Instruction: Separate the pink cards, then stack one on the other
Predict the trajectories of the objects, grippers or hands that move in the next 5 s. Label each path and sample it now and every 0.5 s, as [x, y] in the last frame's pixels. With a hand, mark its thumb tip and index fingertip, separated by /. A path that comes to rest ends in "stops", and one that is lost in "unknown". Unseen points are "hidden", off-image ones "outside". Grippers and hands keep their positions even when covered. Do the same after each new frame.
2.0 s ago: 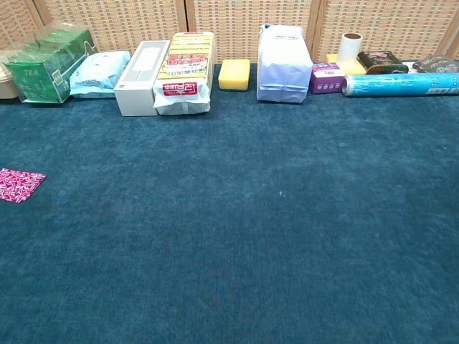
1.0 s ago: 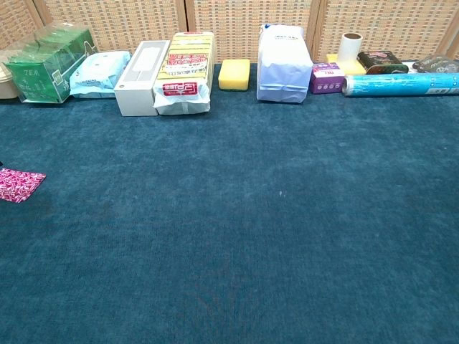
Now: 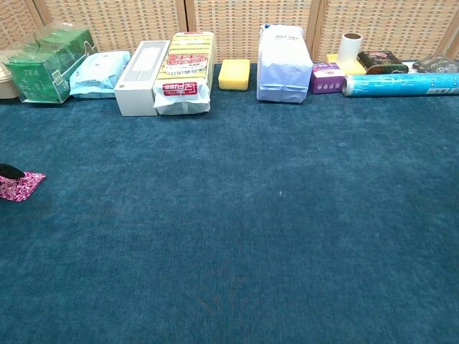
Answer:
pink patterned card: [16, 185] [24, 186] [24, 186] [24, 186] [35, 186] [55, 186] [76, 189] [81, 190] [86, 192] [93, 194] [95, 194]
pink patterned card: [16, 185] [21, 184] [21, 184] [21, 184] [32, 182] [52, 177] [72, 172] stops
pink patterned card: [16, 185] [18, 184] [18, 184] [18, 184] [27, 182] [47, 179] [68, 175] stops
five-fingered robot hand: [0, 245]/[24, 176] [0, 244]/[46, 173] [14, 242]/[70, 175] [4, 241]/[39, 172] [0, 243]/[37, 174] [5, 245]/[57, 176] [31, 244]/[84, 175] [54, 244]/[107, 175] [68, 252]/[121, 181] [87, 262]/[142, 188] [81, 250]/[139, 173]

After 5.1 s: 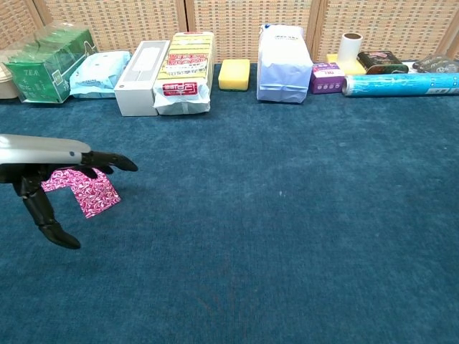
pink patterned card: [75, 171] [75, 171] [75, 171] [75, 171] [75, 171] [77, 170] [94, 166] [106, 166] [109, 166] stops
five-fingered robot hand: [79, 247]/[137, 169] [62, 244]/[114, 174] [75, 258]/[130, 186] [84, 258]/[140, 183] [57, 227]/[107, 158] [40, 230]/[89, 167] [64, 223]/[109, 162] [85, 215]/[128, 155] [85, 214]/[129, 155] [69, 214]/[118, 156] [85, 222]/[134, 166]

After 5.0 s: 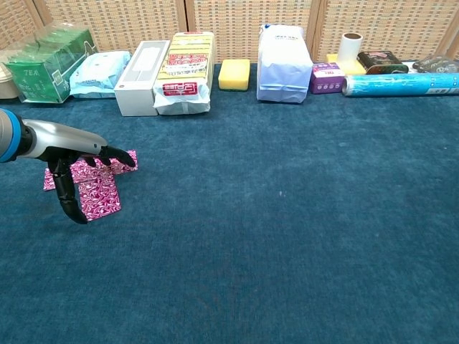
pink patterned card: [112, 165] [121, 165] [121, 165] [121, 165] [133, 165] [153, 165] [176, 173] stops
five-fingered robot hand: [85, 222]/[134, 166] [108, 221]/[153, 163] [100, 215]/[148, 156] [76, 224]/[127, 163] [94, 225]/[141, 167] [120, 226]/[162, 168] [143, 233]/[187, 171] [100, 206]/[148, 140] [73, 194]/[122, 133] [57, 193]/[102, 154] [64, 201]/[112, 167]

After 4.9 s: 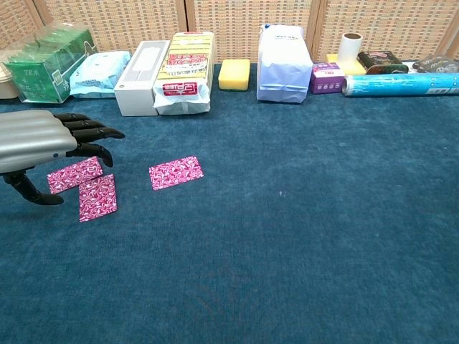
pink patterned card: [98, 198] [98, 198] [98, 198] [97, 199] [94, 201] [105, 190] [118, 168] [148, 162] [164, 157] [177, 152] [172, 159]
five-fingered robot hand: [62, 201]/[110, 166] [71, 205]/[119, 175] [78, 206]/[126, 179] [77, 207]/[121, 183] [76, 208]/[112, 189] [87, 199]/[118, 175] [100, 181]/[123, 155] [131, 175]/[146, 151] [151, 170]/[159, 149] [169, 162]/[171, 147] [166, 169]/[166, 154]

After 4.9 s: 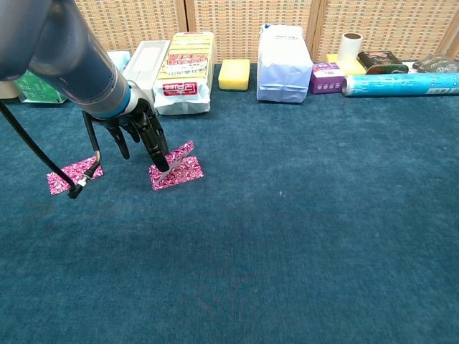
pink patterned card: [173, 160] [171, 158] [169, 153] [170, 161] [173, 167] [176, 169] [177, 171] stops
five-fingered robot hand: [166, 170]/[166, 154] [166, 166]/[164, 151] [168, 164]/[162, 149] [167, 164]/[161, 149] [164, 168]/[160, 149] [157, 174]/[156, 153] [159, 181]/[160, 160] [157, 178]/[158, 156] [112, 165]/[117, 142] [72, 159]/[81, 134] [61, 171]/[73, 140]

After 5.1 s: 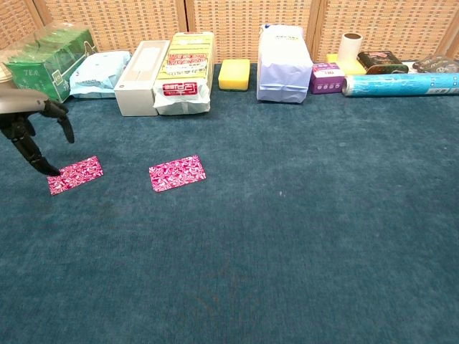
five-fingered robot hand: [59, 173]/[72, 142] [65, 167]/[60, 145] [82, 171]/[76, 148] [90, 173]/[83, 150] [95, 178]/[88, 155] [102, 183]/[96, 160] [103, 191]/[107, 161] [75, 181]/[89, 144] [55, 181]/[74, 141] [58, 192]/[77, 151] [62, 190]/[75, 159]

